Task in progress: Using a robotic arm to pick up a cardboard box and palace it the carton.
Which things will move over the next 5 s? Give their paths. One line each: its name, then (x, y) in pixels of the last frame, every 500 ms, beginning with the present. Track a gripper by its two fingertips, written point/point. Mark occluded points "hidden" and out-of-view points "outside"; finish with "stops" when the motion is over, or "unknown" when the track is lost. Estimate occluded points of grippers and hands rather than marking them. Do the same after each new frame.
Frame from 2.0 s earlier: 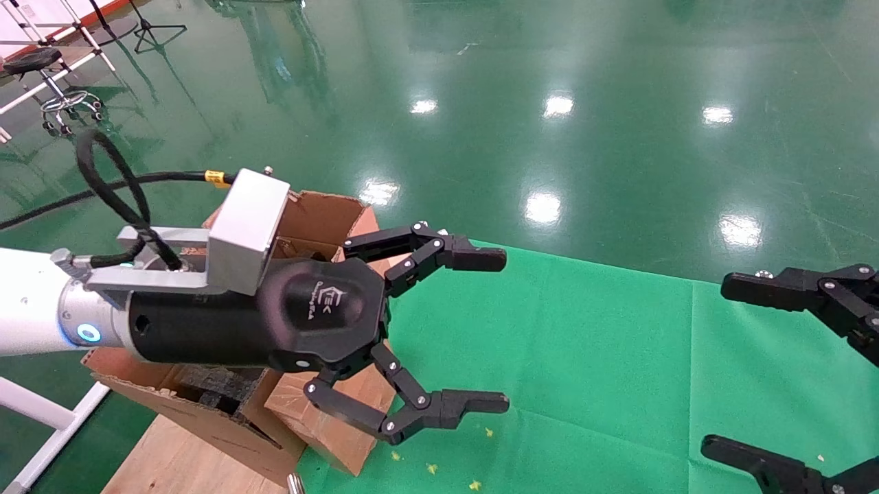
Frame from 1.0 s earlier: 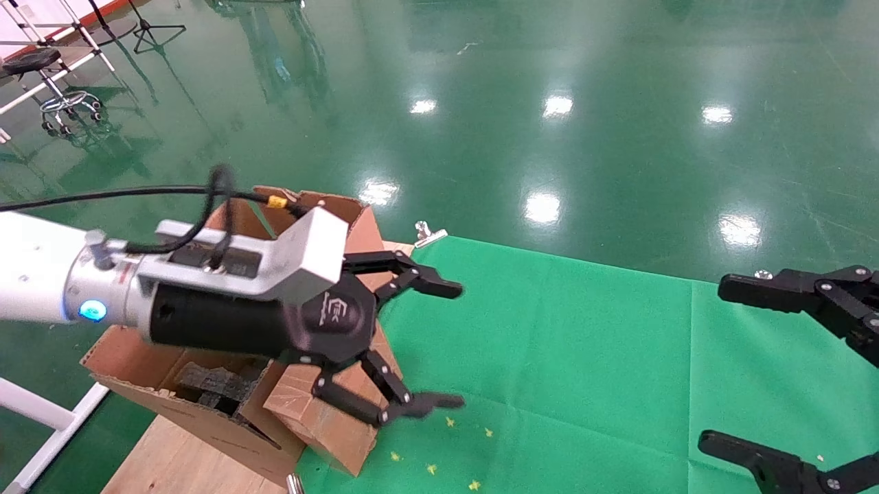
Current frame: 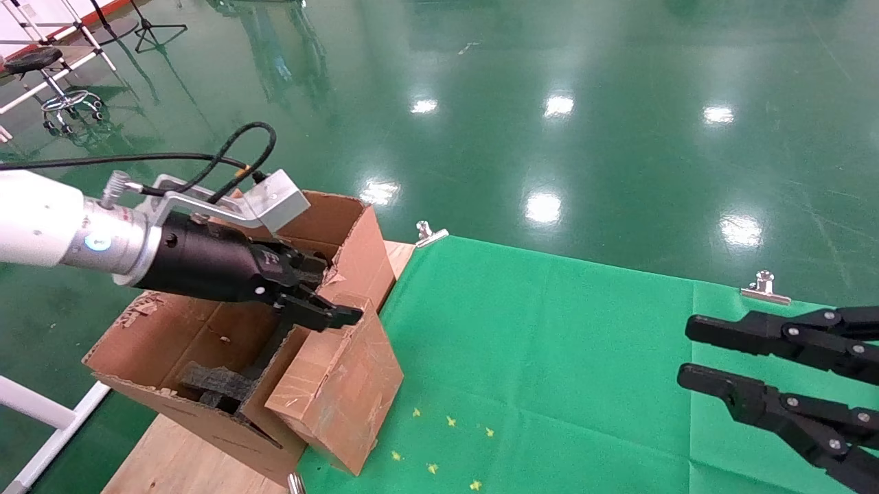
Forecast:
small taped cardboard box: (336, 386) (336, 386) (336, 386) (336, 386) (332, 383) (339, 247) (228, 162) (168, 277) (200, 305) (210, 318) (225, 323)
left gripper: (328, 266)/(361, 316) (324, 298)/(364, 343) (332, 309)/(370, 352) (337, 315)/(371, 352) (343, 321)/(366, 345) (338, 192)/(357, 209) (210, 107)/(228, 121) (172, 231)/(185, 244) (196, 263)/(210, 276) (210, 285)/(224, 298) (200, 282)/(225, 298)
right gripper: (687, 328)/(679, 376) (687, 343)/(683, 355) (687, 341)/(683, 357) (688, 325)/(679, 375) (703, 300)/(686, 413) (720, 287)/(700, 439) stops

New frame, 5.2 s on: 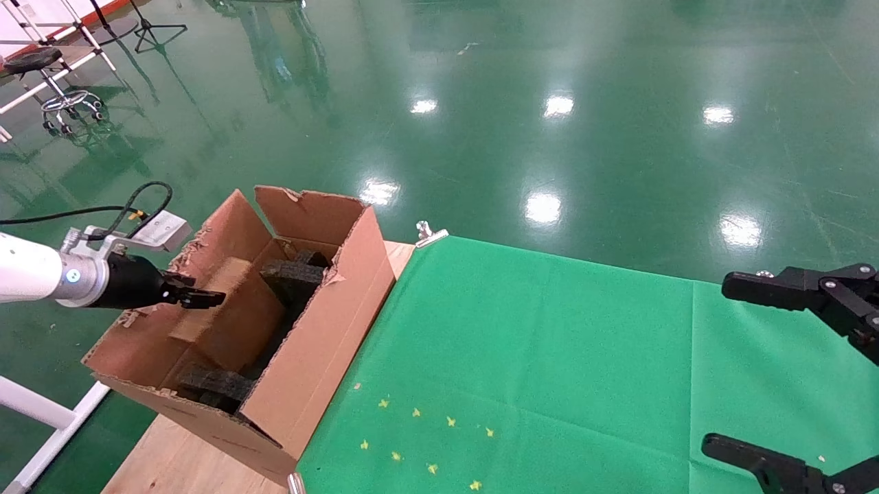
small taped cardboard box: (231, 325) (255, 351) (255, 351) (255, 351) (255, 351) (255, 351) (255, 351) hidden hidden hidden hidden
left gripper: (196, 281)/(225, 298) (216, 224)/(255, 254) (256, 210)/(294, 247) (297, 196)/(332, 240) (369, 201)/(398, 258) (441, 218)/(461, 303) (497, 253)/(504, 385) (509, 264)/(509, 415) (505, 261)/(508, 406) stops

